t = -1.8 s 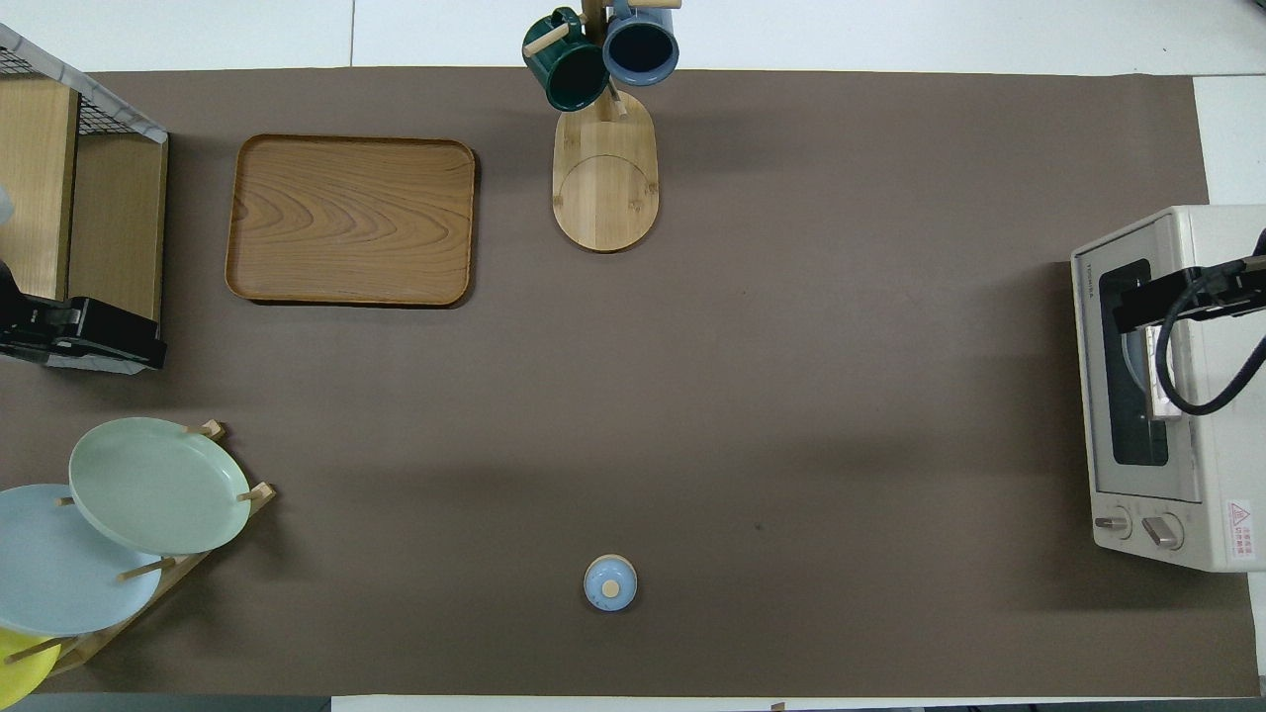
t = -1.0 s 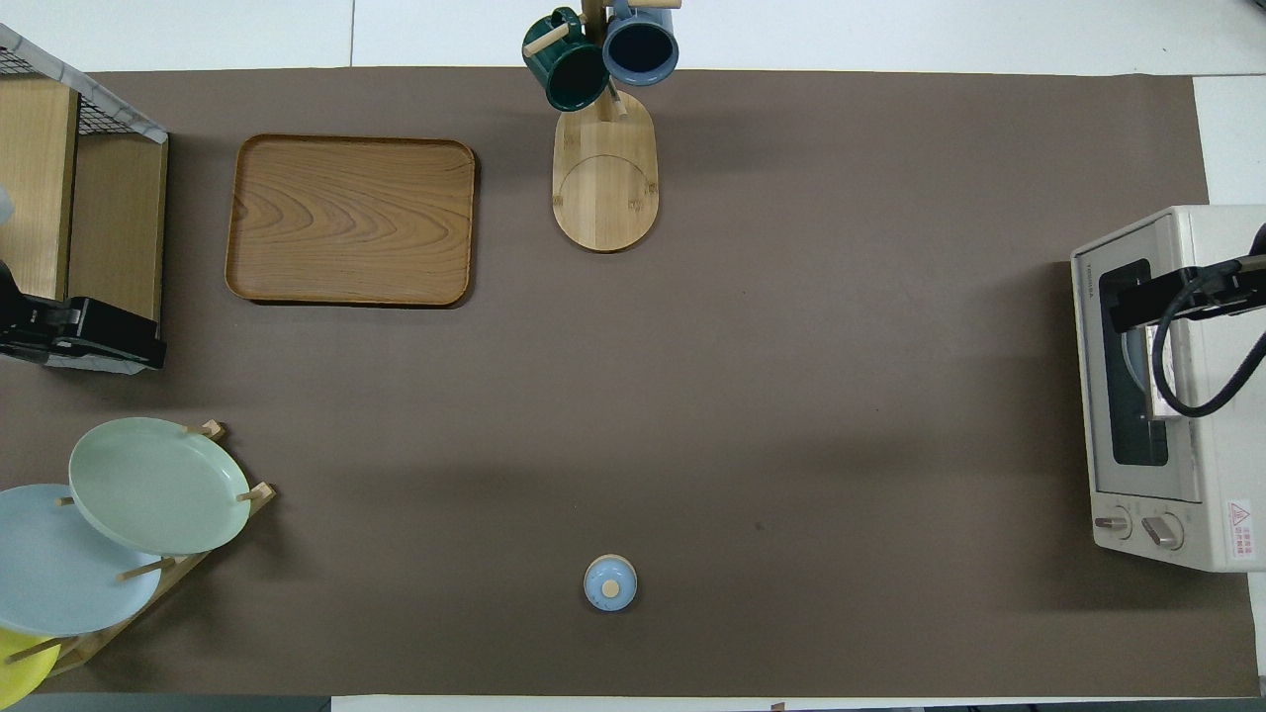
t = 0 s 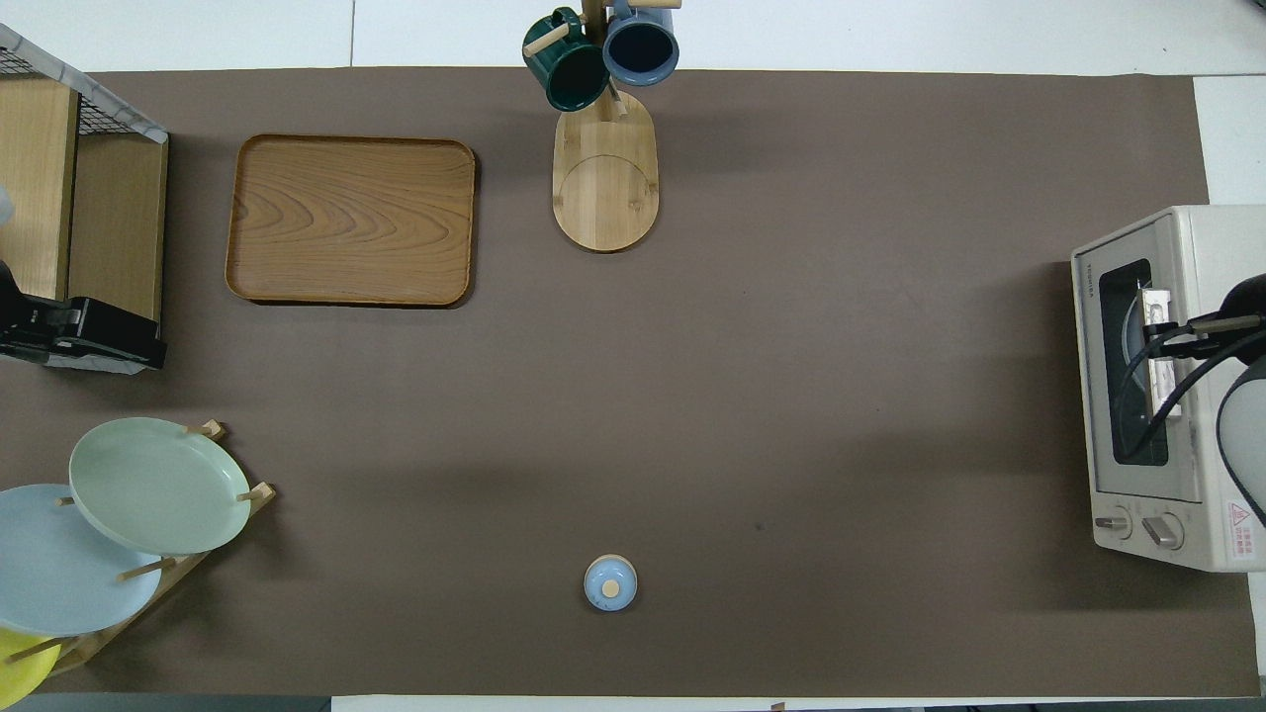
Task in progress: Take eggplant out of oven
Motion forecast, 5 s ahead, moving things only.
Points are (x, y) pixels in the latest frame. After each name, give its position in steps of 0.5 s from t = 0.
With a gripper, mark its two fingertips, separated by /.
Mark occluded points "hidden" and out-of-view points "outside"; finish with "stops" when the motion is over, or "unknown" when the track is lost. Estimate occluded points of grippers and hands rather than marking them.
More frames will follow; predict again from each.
toaster oven door: (1135, 358) (1135, 358) (1135, 358) (1129, 358) (1114, 359) (1065, 365) (1038, 369) (1028, 370) stops
robot's right gripper: (1162, 346)/(1161, 346) (1185, 362)/(1184, 362) (1175, 364)/(1174, 364) (1167, 363)/(1166, 363) (1127, 362)/(1126, 362) (1011, 346)/(1011, 346) (976, 339)/(975, 339) (951, 343)/(950, 343) (941, 346)/(940, 346) (934, 347)/(924, 347) (1079, 352)/(1022, 352)

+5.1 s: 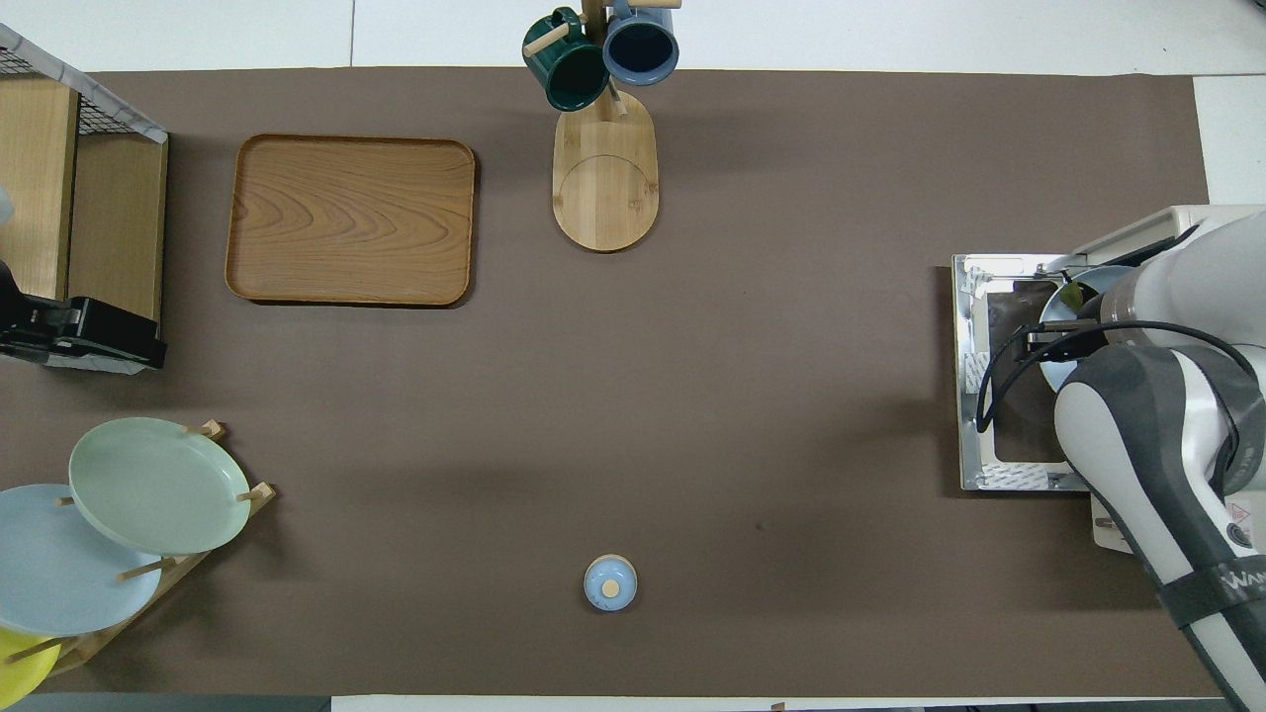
light blue plate: (1110, 336) (1109, 337) (1103, 339) (1105, 343) hidden (809, 368) (737, 381) (635, 400) stops
dark purple eggplant: (1110, 334) (1109, 335) (1105, 337) (1107, 341) hidden (811, 370) (739, 383) (637, 401) stops
robot's left gripper: (146, 352)/(35, 348) (145, 352)/(34, 348) (144, 352)/(34, 348) (144, 351)/(33, 347) (143, 349)/(32, 346) (140, 340)/(29, 337) (133, 336)/(21, 335) (129, 332)/(17, 333) (147, 333)/(37, 337) (326, 319)/(229, 346) (562, 327)/(493, 373)
robot's right gripper: (1077, 356)/(1022, 356) (1061, 365)/(1017, 367) (1041, 367)/(1021, 368) (1040, 367)/(1035, 368) (956, 369)/(953, 370) (781, 391)/(778, 392) (584, 408)/(582, 408) (561, 407)/(553, 408) (614, 365)/(588, 369) (792, 373)/(791, 373) (912, 385)/(911, 385)

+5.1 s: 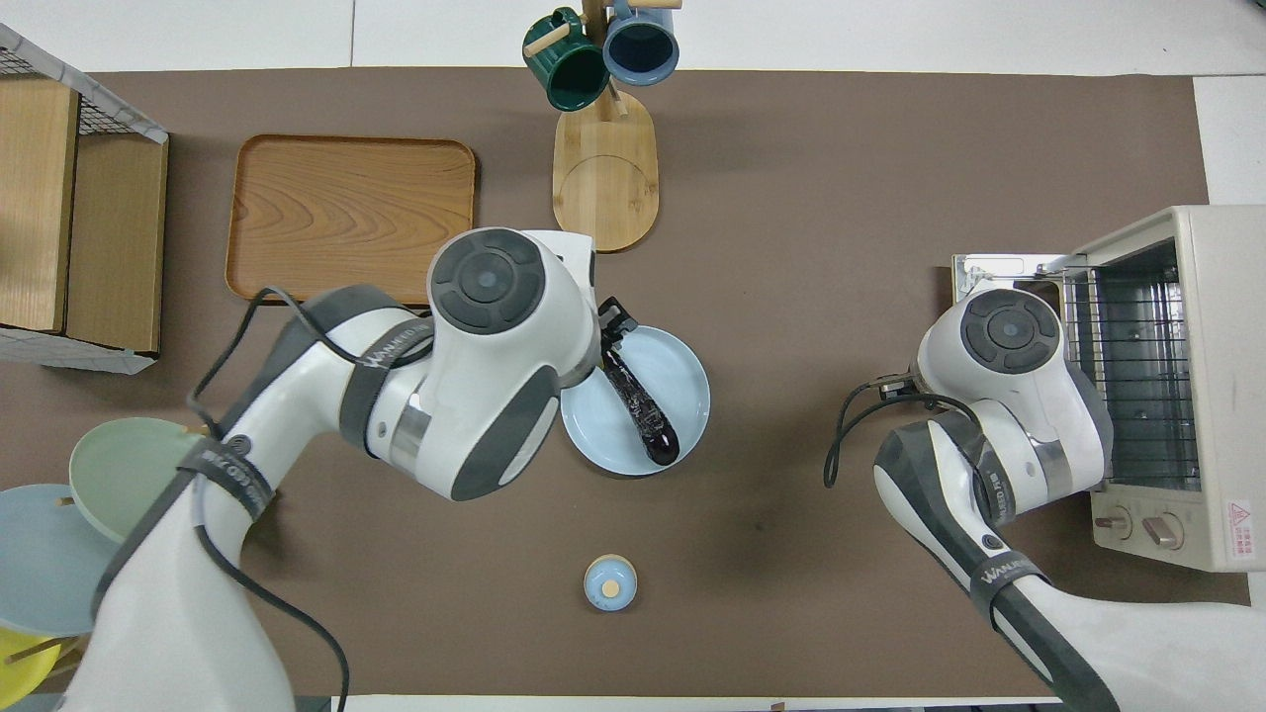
toaster oven door: (1023, 372) (1024, 372) (1049, 366) (1135, 358) stops
dark purple eggplant: (637, 401) (637, 401) (637, 401) (640, 396) (616, 366) (467, 276) (364, 233) (353, 215) stops
robot's left gripper: (603, 337)/(542, 386) (647, 349)/(598, 400) (653, 366)/(606, 414) (643, 387)/(625, 405) (627, 357)/(609, 374) (465, 258)/(441, 267) (371, 228)/(347, 230) (359, 206)/(336, 207) (366, 206)/(324, 206) (333, 184)/(255, 187) (242, 224)/(143, 229)
robot's right gripper: (920, 389)/(920, 389) (945, 386)/(944, 386) (984, 373)/(983, 373) (1151, 353)/(1151, 353) (1173, 338)/(1164, 340) (1171, 317)/(1104, 331) (1208, 300)/(1107, 318) stops

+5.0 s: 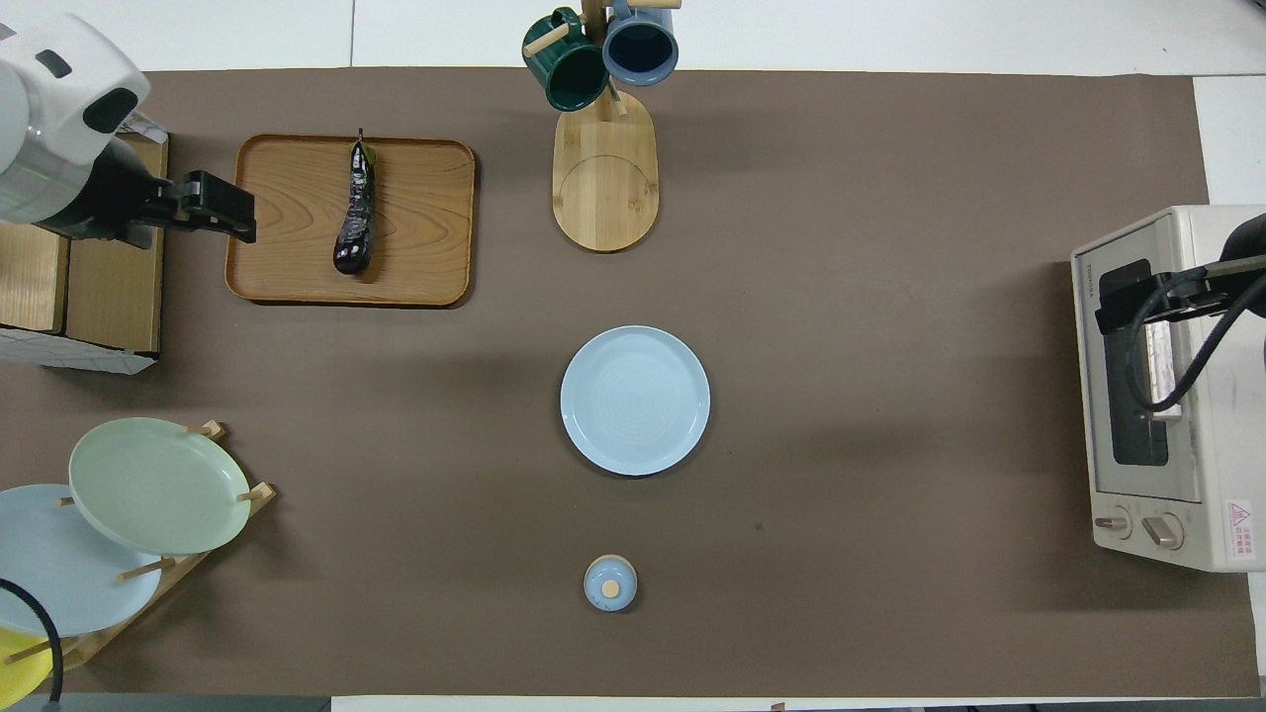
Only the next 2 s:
robot's left gripper: (242, 224)/(143, 229) (205, 325)/(97, 331) (185, 342)/(76, 351) (186, 358)/(73, 370) (189, 336)/(78, 348)

